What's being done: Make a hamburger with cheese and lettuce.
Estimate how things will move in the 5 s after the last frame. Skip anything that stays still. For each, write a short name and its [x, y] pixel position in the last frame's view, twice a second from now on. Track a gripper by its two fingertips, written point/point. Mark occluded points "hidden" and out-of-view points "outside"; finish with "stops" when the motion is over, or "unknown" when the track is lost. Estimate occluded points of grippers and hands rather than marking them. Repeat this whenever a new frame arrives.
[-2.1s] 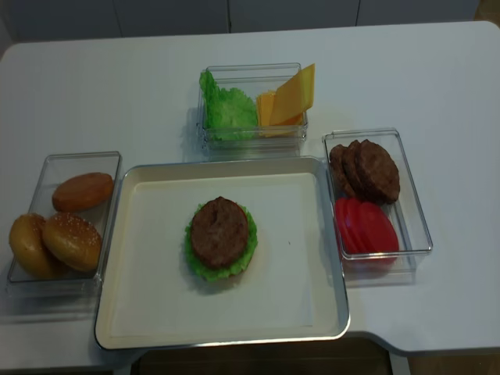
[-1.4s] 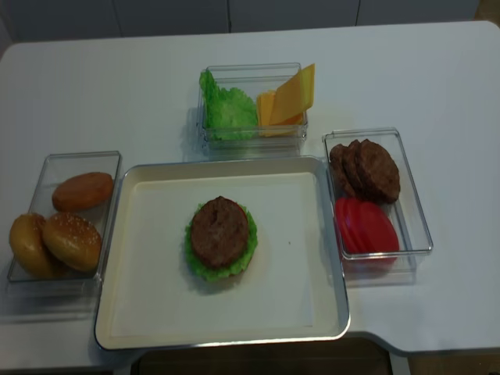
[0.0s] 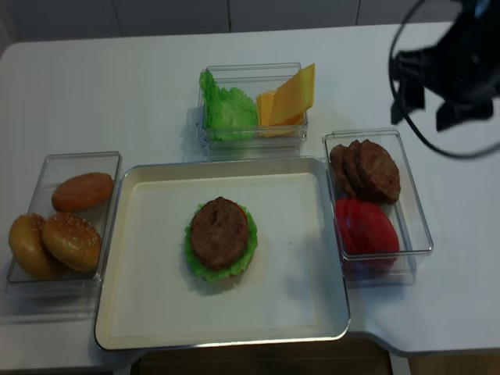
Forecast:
black robot gripper: [395, 123]/[440, 130] [358, 94]/[397, 102] [322, 66]/[355, 75] [301, 73]/[330, 81] [299, 80]/[323, 86] [300, 83]/[318, 88] [302, 85]/[312, 87] [304, 89]/[309, 89] [304, 86]/[309, 87] [305, 76]/[310, 77] [303, 55]/[321, 60]

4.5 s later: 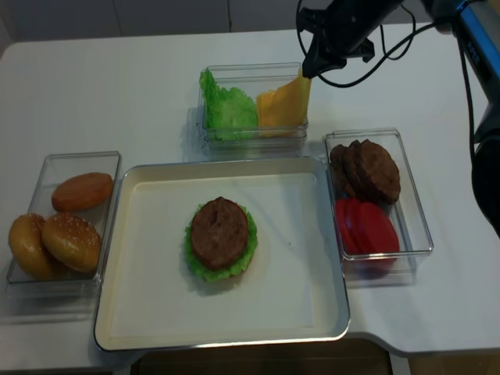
black robot gripper: [305, 77]/[309, 77] [303, 56]/[321, 61] [302, 70]/[320, 75] [301, 74]/[317, 79] [301, 78]/[314, 82] [300, 82]/[312, 86] [300, 83]/[310, 85] [301, 84]/[308, 85] [302, 84]/[306, 84] [302, 82]/[306, 82] [301, 77]/[305, 77]

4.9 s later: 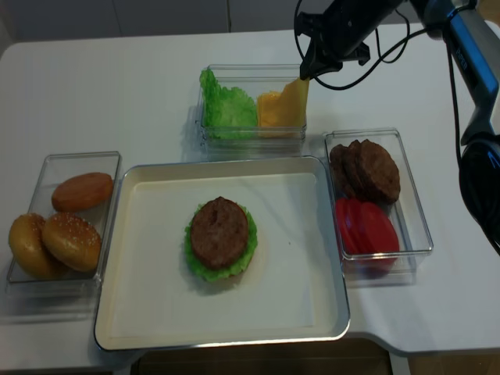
yellow cheese slice: [293, 102] [294, 94] [288, 89] [279, 71] [246, 59] [220, 108] [197, 169] [188, 210] [189, 229] [193, 226] [197, 221]
black robot gripper: [302, 79]/[306, 79] [295, 67]/[300, 67] [284, 60]/[289, 60] [277, 43]/[282, 43] [243, 25]/[248, 25] [213, 70]/[218, 69] [185, 126]/[190, 125] [172, 172]/[177, 171] [171, 197]/[176, 195] [176, 195]/[182, 193] [182, 189]/[188, 187]

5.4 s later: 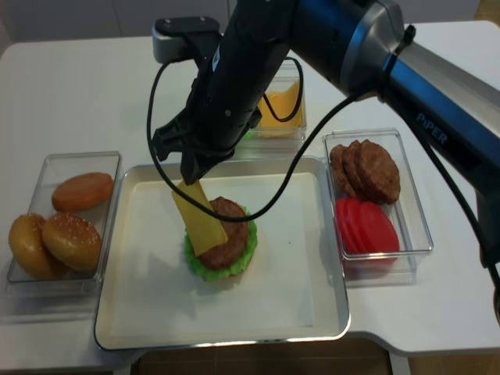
yellow cheese slice: [200, 216] [207, 219] [212, 219] [215, 218] [216, 220] [218, 222] [220, 223] [222, 224] stops
black robot gripper: [187, 184]/[192, 183] [199, 185]/[205, 184] [210, 185]/[216, 184] [212, 184]/[218, 183] [213, 187]/[219, 186] [214, 190]/[220, 189] [217, 187]/[228, 183] [224, 176]/[246, 163] [239, 148]/[269, 131] [295, 106]/[329, 90] [399, 123]/[431, 112]

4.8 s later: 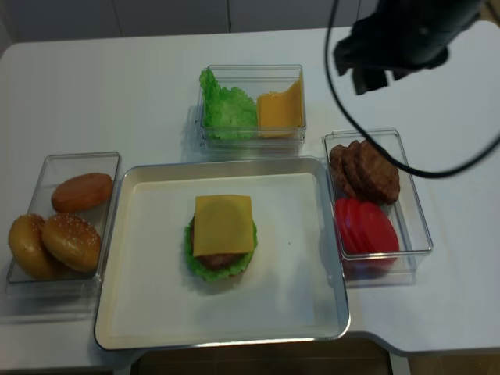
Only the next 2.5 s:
black robot gripper: [359, 94]/[397, 80] [458, 167]/[482, 160] outside outside outside outside

